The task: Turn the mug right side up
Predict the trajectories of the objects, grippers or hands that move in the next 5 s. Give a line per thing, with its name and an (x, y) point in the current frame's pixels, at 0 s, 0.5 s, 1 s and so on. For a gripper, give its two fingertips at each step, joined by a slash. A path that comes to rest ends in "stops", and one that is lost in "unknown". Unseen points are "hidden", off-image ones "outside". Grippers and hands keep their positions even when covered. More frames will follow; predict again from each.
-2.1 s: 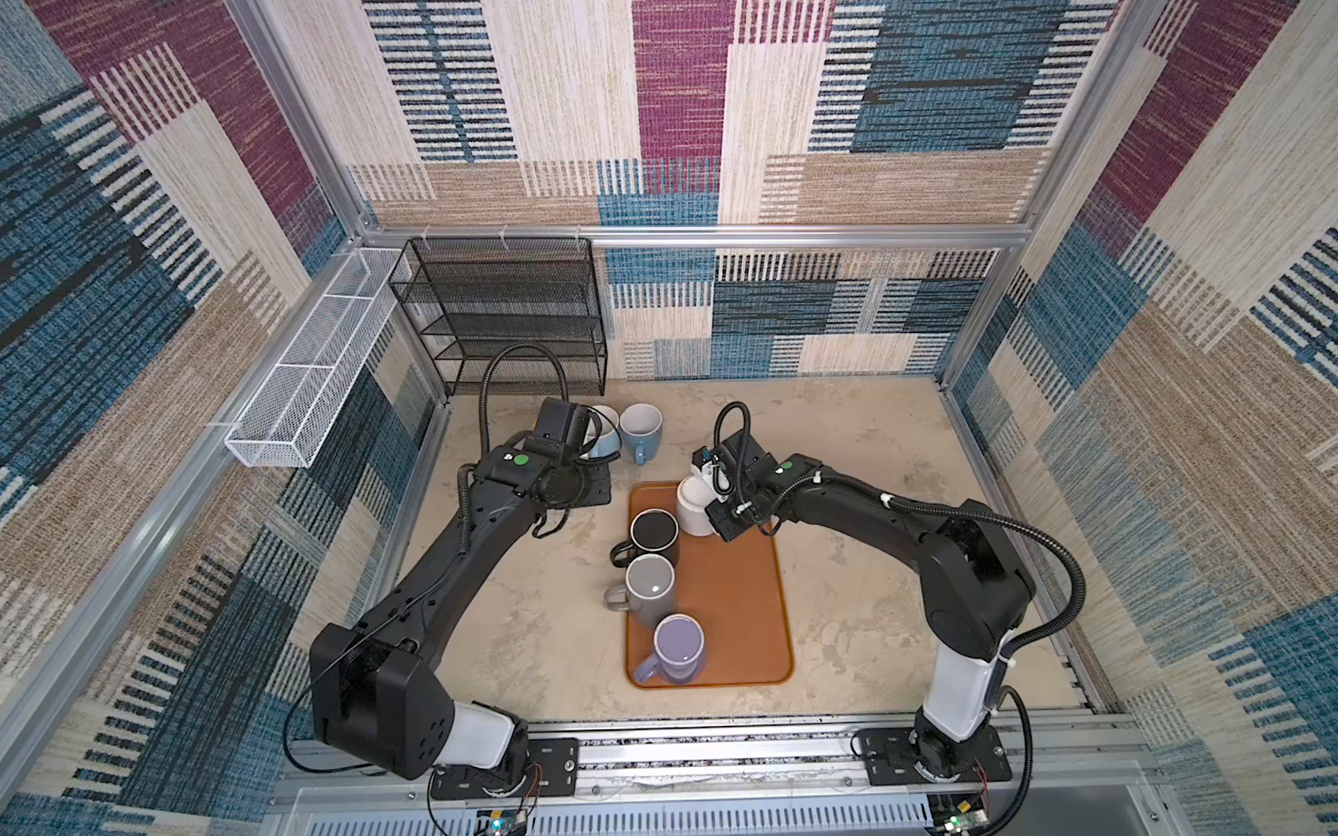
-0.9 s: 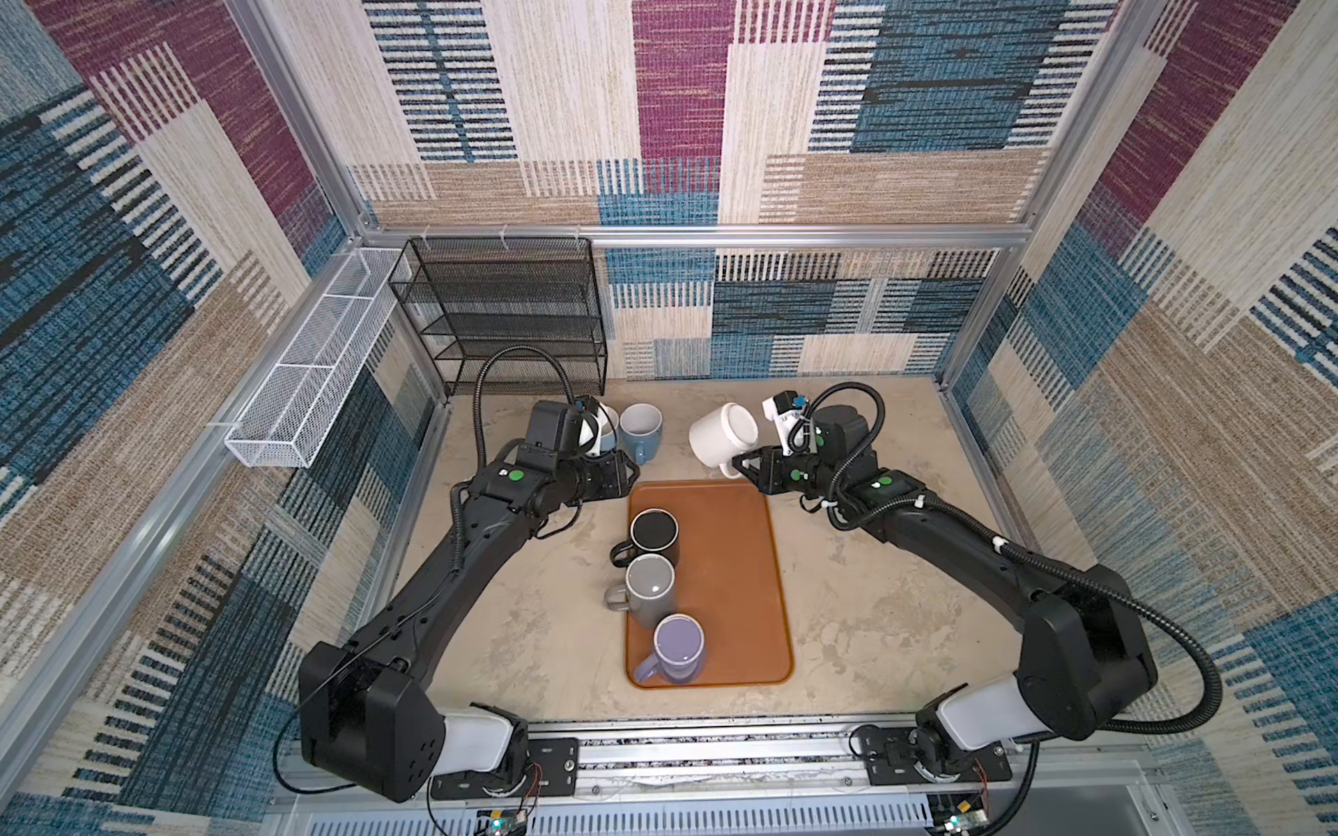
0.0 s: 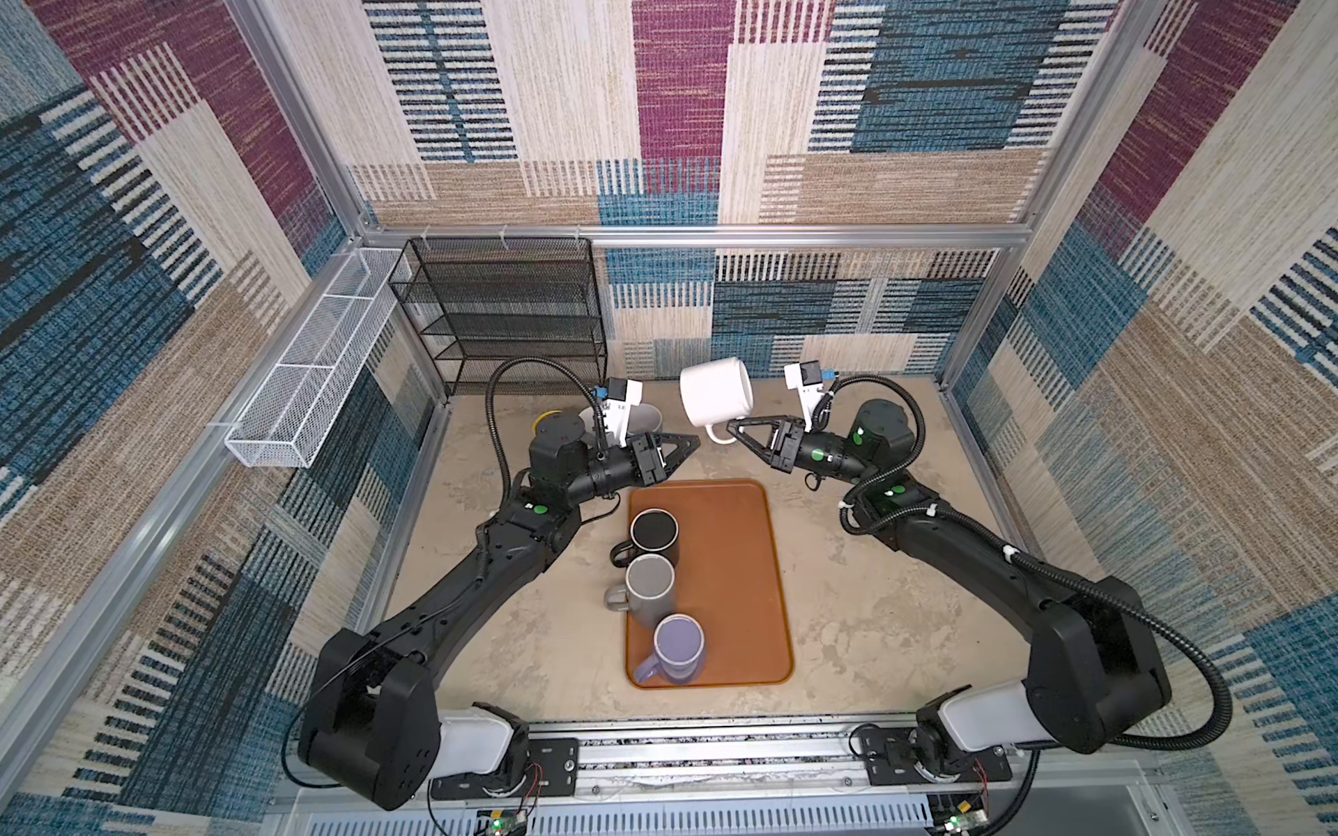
robot's left gripper: (686, 442)/(697, 440) (709, 428)/(716, 429) (717, 420)/(721, 420) (722, 418)/(724, 418) (726, 417)/(727, 417) (725, 415)/(726, 415) (721, 418)/(723, 418) (712, 425)/(715, 425) (707, 434)/(711, 433) (704, 441)/(710, 440) (702, 447)/(708, 447)
robot's right gripper: (729, 425)/(731, 424) (729, 422)/(730, 420) (732, 422)/(732, 420) (730, 422)/(730, 419) (728, 421)/(728, 419) (728, 421)/(727, 418) (728, 434)/(728, 430) (745, 442)/(747, 438) (763, 443)/(765, 440) (776, 443)/(778, 441) (783, 451)/(786, 449)

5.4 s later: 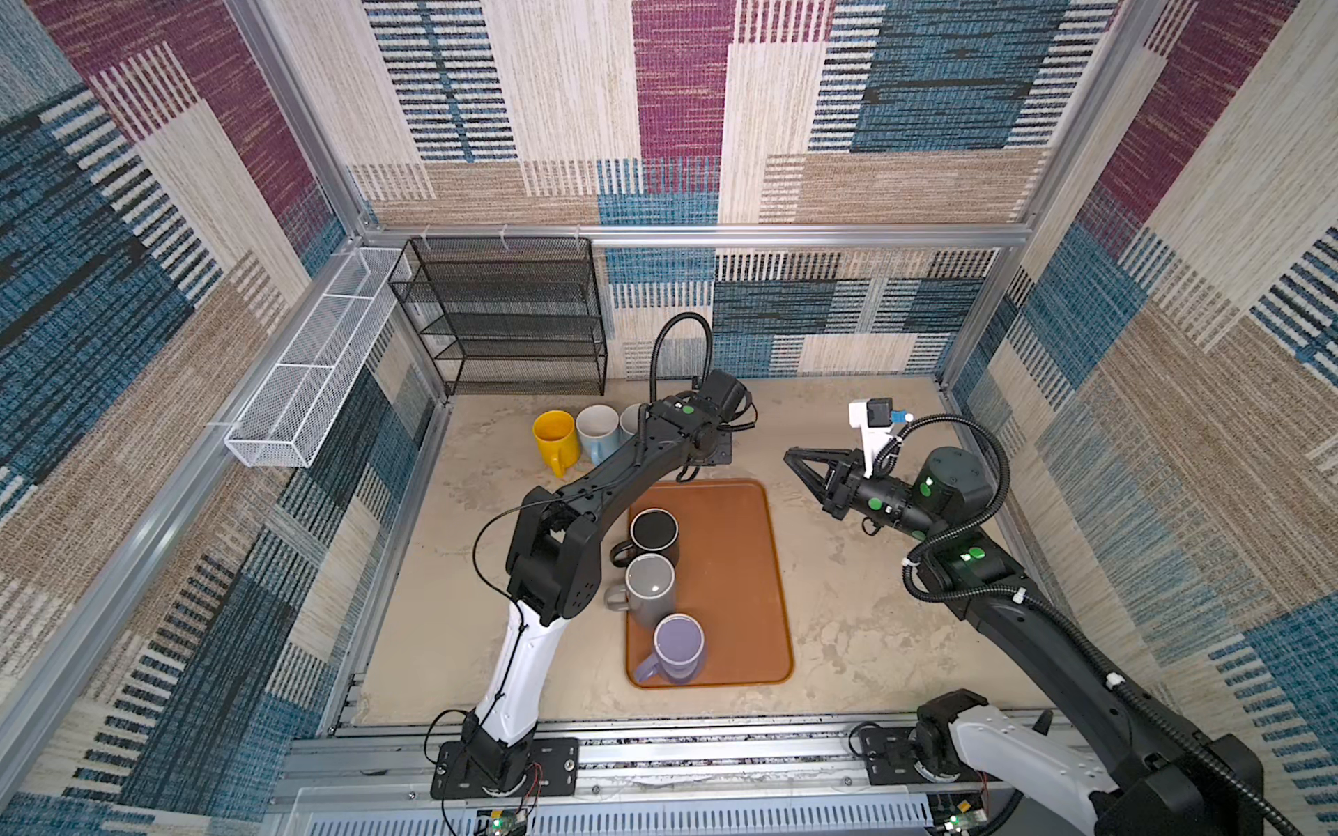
robot's left gripper: (702, 450)/(707, 450) (695, 452)/(700, 452) (687, 456)/(692, 456) (680, 460)/(685, 460) (680, 457)/(685, 457) (682, 457)/(686, 457) (682, 458)/(689, 459) (677, 459)/(693, 460) (681, 451)/(699, 452) (663, 460)/(682, 464) (604, 525)/(624, 529)

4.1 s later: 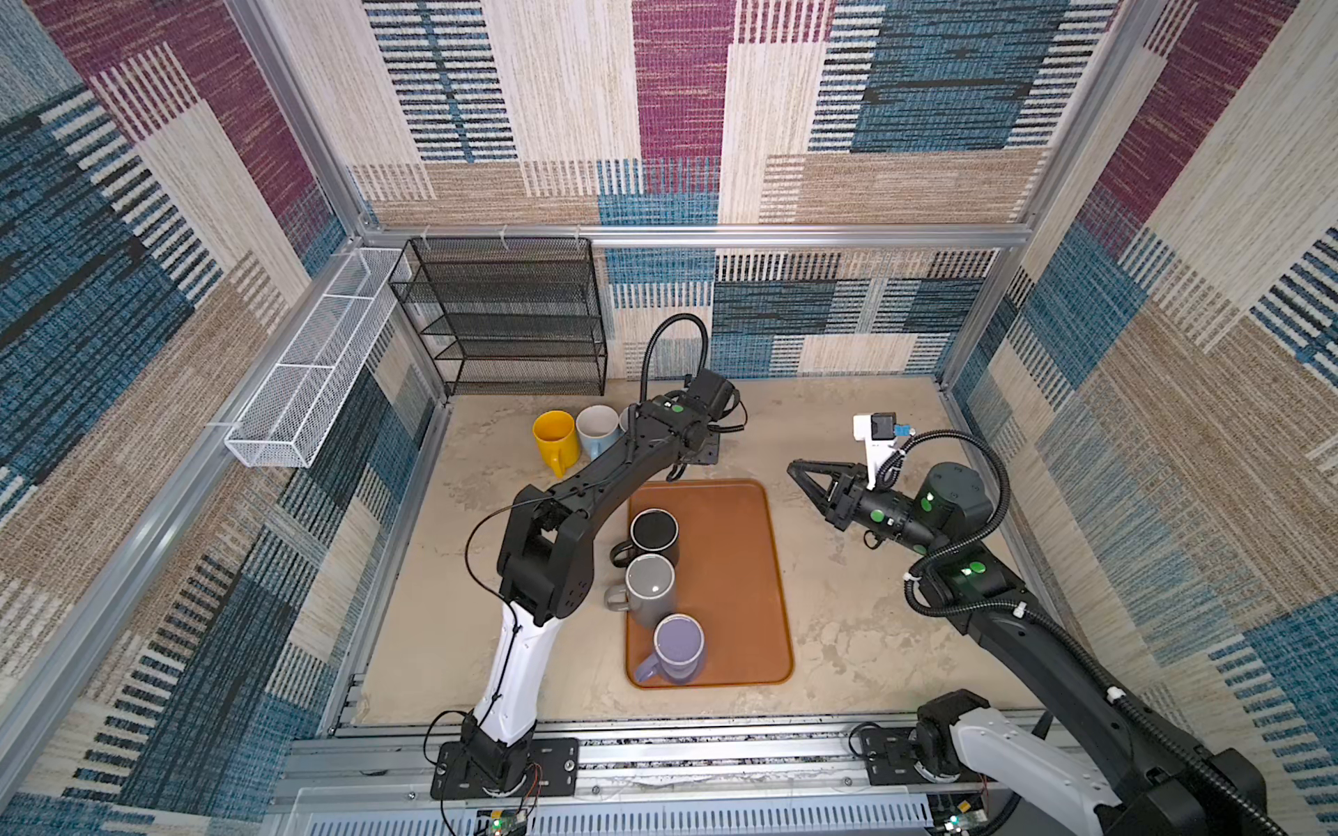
black mug: (652, 537) (652, 537) (652, 537) (654, 537) (658, 535) (667, 531) (674, 527) (680, 523) (686, 519) stops
robot's left gripper: (682, 447)/(700, 449) (650, 472)/(670, 477) (600, 532)/(619, 536) (611, 549)/(629, 553) (622, 548)/(639, 553) (633, 542)/(649, 547) (647, 538)/(663, 544) (659, 536)/(673, 542) (672, 534)/(683, 539) stops

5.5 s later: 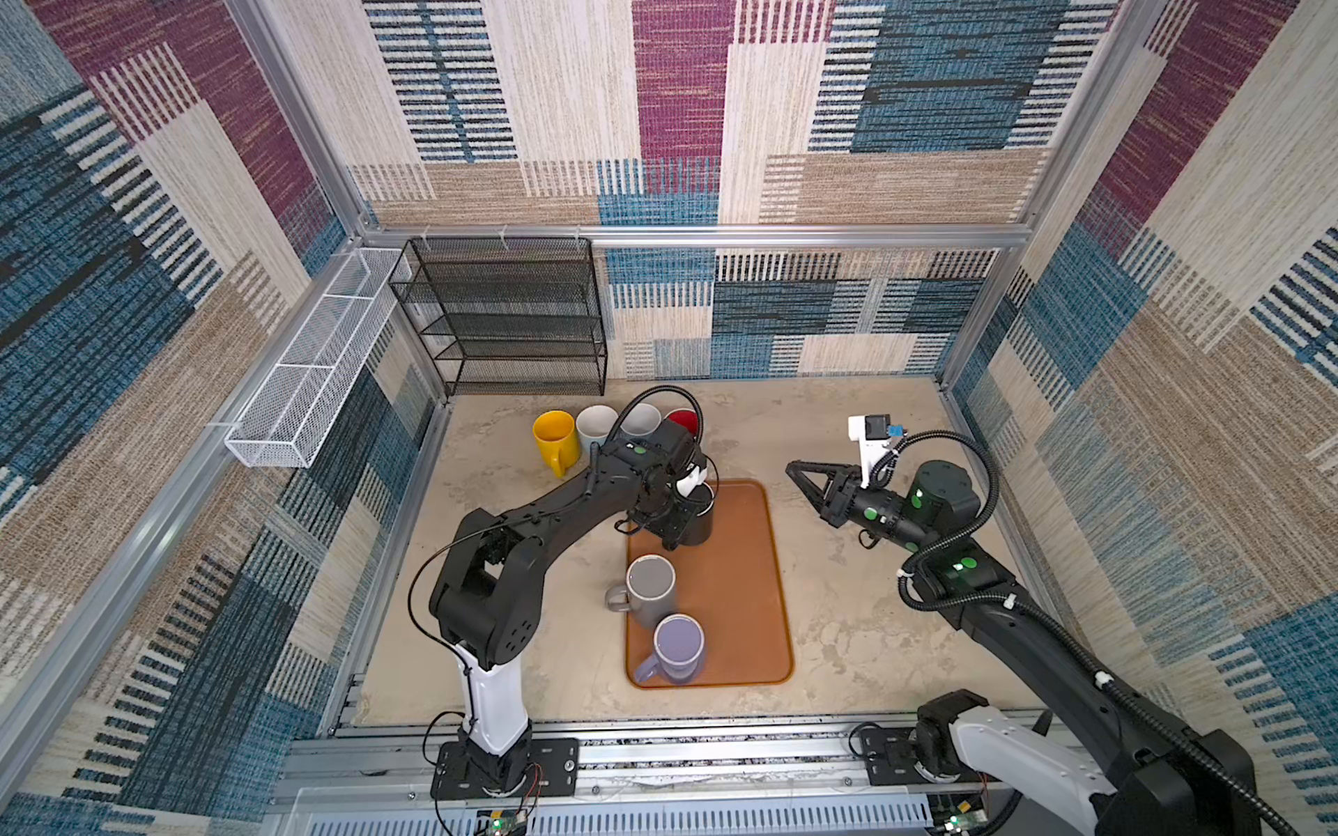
black mug: (690, 514) (696, 499) (705, 477) (698, 448) (693, 427) (704, 417) (714, 412) (721, 414) (725, 413) stops
robot's left gripper: (678, 532)/(681, 533) (685, 518)/(688, 519) (697, 499)/(700, 500) (687, 478)/(690, 479) (685, 459)/(687, 459) (695, 445)/(695, 445) (703, 450)/(704, 450) (710, 452)/(711, 453) stops
robot's right gripper: (787, 468)/(791, 466) (786, 469)/(791, 468) (782, 481)/(786, 479) (774, 488)/(780, 486) (766, 490)/(769, 487) (749, 480)/(750, 477) (738, 460)/(739, 457) (732, 453)/(733, 449) stops

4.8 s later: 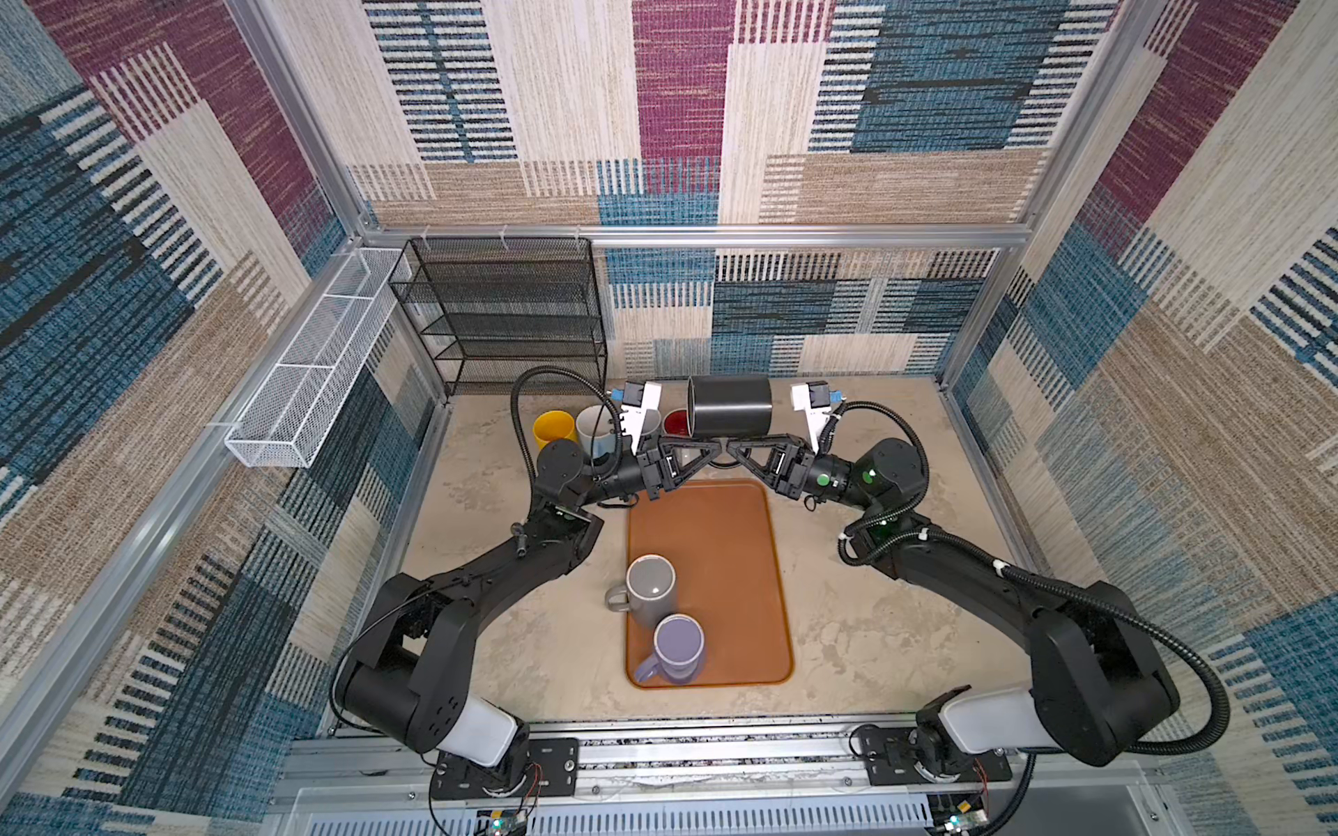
robot's left gripper: (720, 448)/(720, 449) (719, 448)/(720, 451) (713, 445)/(717, 451) (692, 441)/(701, 445) (668, 445)/(679, 445) (629, 451)/(639, 450) (622, 455)/(635, 454) (638, 457)/(652, 458) (641, 462)/(653, 463) stops
robot's right gripper: (728, 445)/(728, 443) (732, 446)/(732, 444) (742, 440)/(742, 437) (752, 440)/(754, 437) (754, 432)/(757, 431) (750, 429)/(754, 428) (752, 429)/(758, 430) (758, 432)/(766, 433) (760, 440)/(768, 441) (750, 441)/(758, 441) (741, 444)/(749, 443)

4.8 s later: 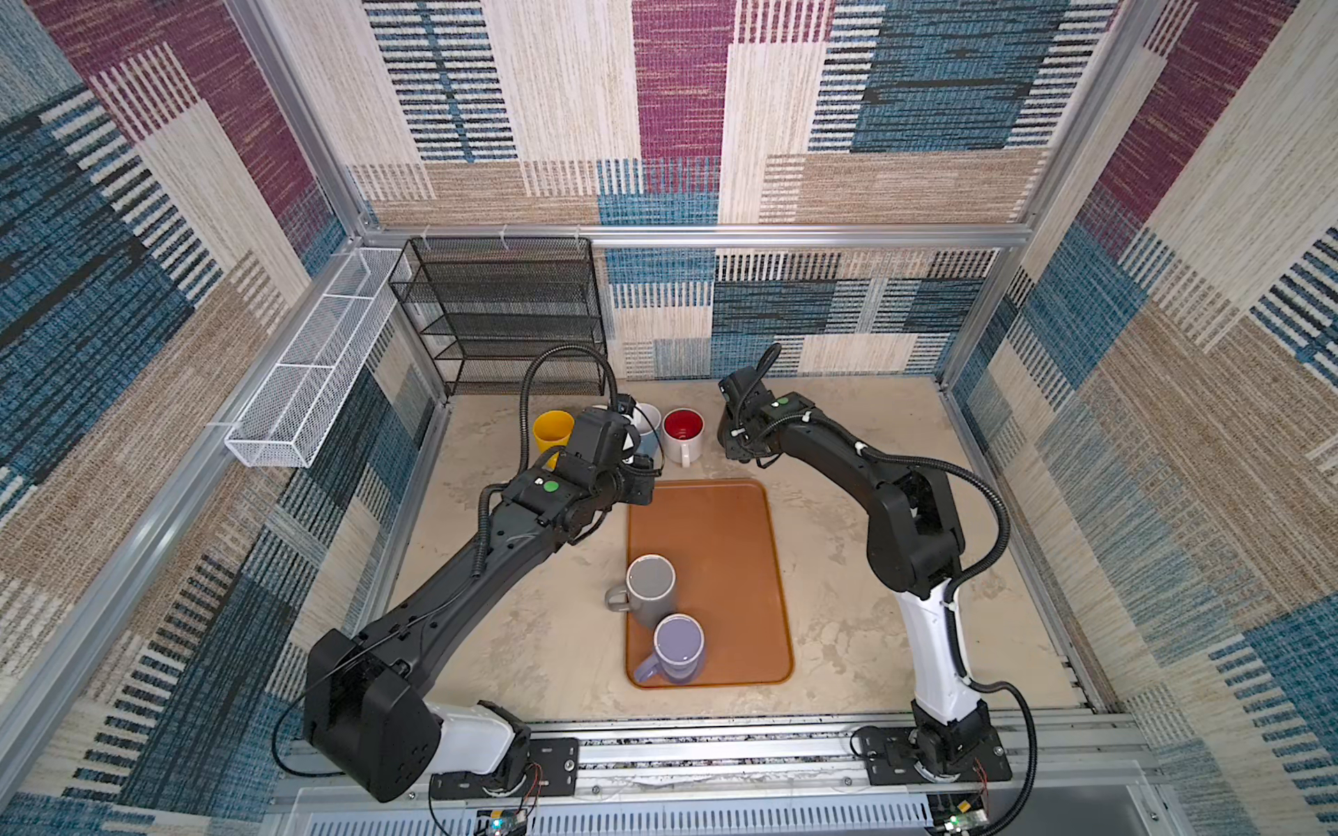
robot's left gripper: (639, 467)/(651, 469) (638, 468)/(650, 470) (631, 473)/(643, 475) (629, 474)/(640, 476) (622, 475)/(638, 477) (616, 474)/(634, 477) (610, 482)/(632, 485) (585, 531)/(605, 533) (589, 579)/(607, 581) (615, 587)/(631, 590) (628, 593)/(643, 597)
robot's right gripper: (743, 444)/(751, 443) (738, 449)/(746, 447) (734, 455)/(741, 453) (732, 454)/(740, 453) (729, 454)/(738, 452) (722, 452)/(746, 448) (736, 439)/(764, 435) (749, 433)/(777, 431) (759, 444)/(786, 444) stops

